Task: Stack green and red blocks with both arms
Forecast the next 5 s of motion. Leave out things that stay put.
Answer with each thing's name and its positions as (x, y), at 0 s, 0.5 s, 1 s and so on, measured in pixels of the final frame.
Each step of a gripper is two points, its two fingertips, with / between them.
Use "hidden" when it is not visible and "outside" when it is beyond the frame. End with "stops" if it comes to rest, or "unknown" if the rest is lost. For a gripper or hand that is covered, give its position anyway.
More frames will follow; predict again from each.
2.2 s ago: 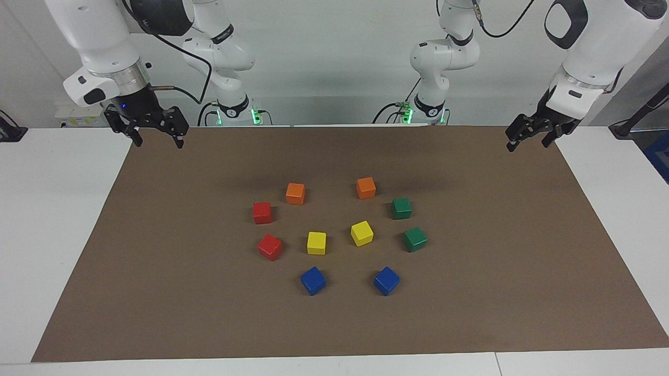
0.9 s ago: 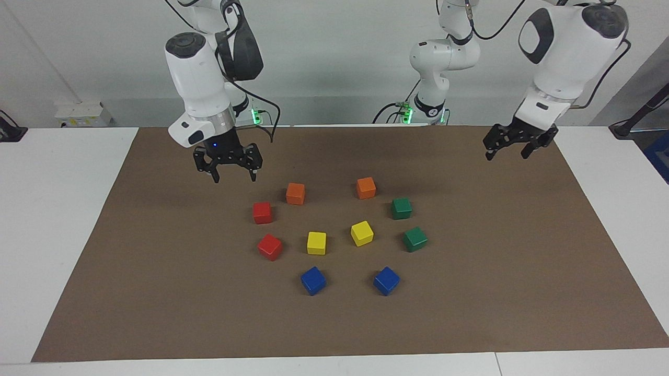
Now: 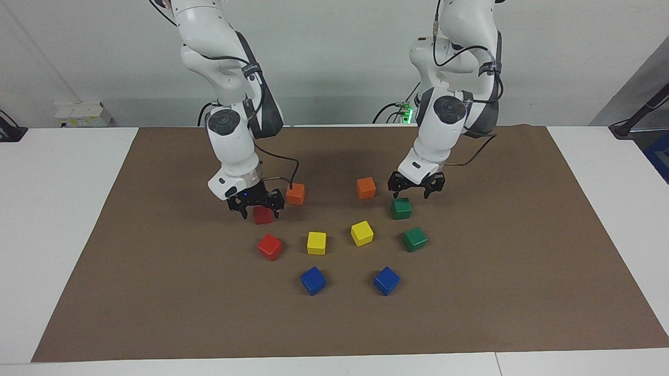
red block: (262, 212) (262, 212) (262, 212) (241, 213) (199, 217) (177, 223) (178, 226) stops
green block: (401, 208) (401, 208) (401, 208) (419, 209) (476, 207) (517, 203) (521, 207) stops
robot's left gripper: (397, 197)/(425, 197) (390, 207)/(416, 206) (389, 211)/(408, 210) (398, 214)/(413, 212) (466, 210)/(481, 208) (513, 202)/(528, 201) (512, 209)/(526, 208) (512, 211)/(527, 210) (510, 211)/(528, 210) (518, 203)/(545, 203) (466, 211)/(494, 204)
robot's right gripper: (246, 217)/(275, 217) (246, 212)/(274, 212) (252, 211)/(275, 210) (247, 209)/(263, 209) (180, 216)/(198, 214) (168, 221)/(186, 218) (171, 225)/(189, 223) (172, 225)/(189, 223) (172, 228)/(190, 226) (164, 224)/(193, 220) (158, 192)/(192, 190)

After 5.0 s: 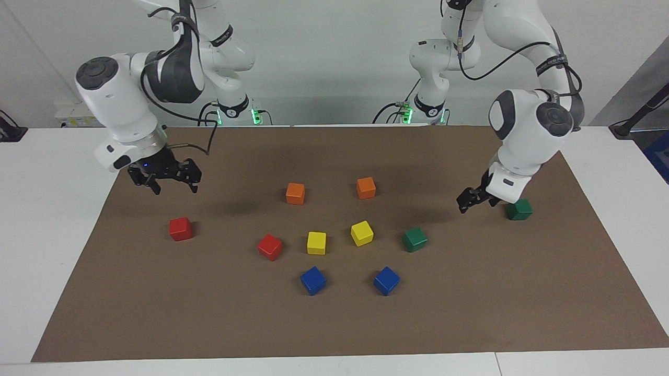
red block: (270, 247) (270, 247) (270, 247) (270, 247) (270, 247) (270, 247) (269, 247) (221, 221) (176, 207) (168, 217) (172, 221)
green block: (415, 239) (415, 239) (415, 239) (415, 239) (415, 239) (432, 236) (515, 195) (541, 190) (545, 195) (537, 199) (534, 201)
robot's left gripper: (464, 211)/(491, 204) (422, 226)/(447, 215) (414, 248)/(437, 237) (412, 251)/(436, 239) (407, 247)/(421, 241) (424, 243)/(438, 237) (505, 197)/(522, 194) (551, 183)/(569, 184) (535, 196)/(552, 198) (527, 201)/(544, 203) (521, 203)/(537, 203)
robot's right gripper: (161, 192)/(195, 191) (237, 210)/(268, 217) (239, 230)/(267, 240) (254, 237)/(281, 247) (256, 244)/(281, 254) (256, 245)/(281, 255) (261, 246)/(279, 253) (241, 222)/(258, 226) (156, 209)/(177, 208) (163, 223)/(183, 222) (165, 227)/(183, 225)

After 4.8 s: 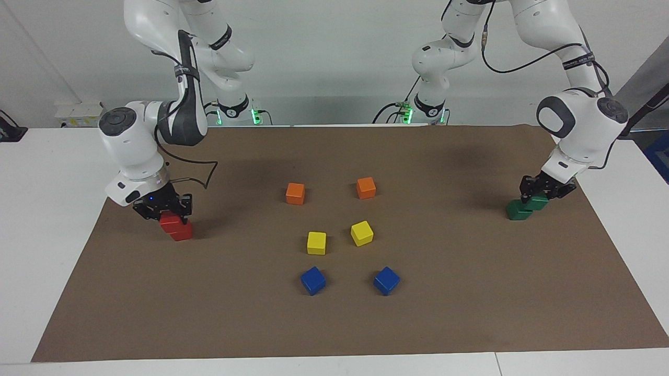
robot's left gripper: (524, 202)/(540, 203) (520, 204)/(536, 204) (521, 205)/(537, 205) (517, 203)/(544, 203) (525, 198)/(554, 199) (534, 168)/(568, 170) (532, 148)/(565, 148) (527, 142)/(560, 141) (521, 144)/(556, 144) (516, 149)/(550, 149) (518, 151)/(553, 150)
robot's right gripper: (164, 227)/(183, 225) (167, 228)/(185, 226) (169, 228)/(187, 226) (165, 227)/(183, 225) (165, 226)/(183, 224) (166, 226)/(184, 224) (168, 226)/(186, 224) (163, 225)/(194, 221) (163, 223)/(194, 219) (150, 190)/(187, 185) (165, 134)/(205, 129)

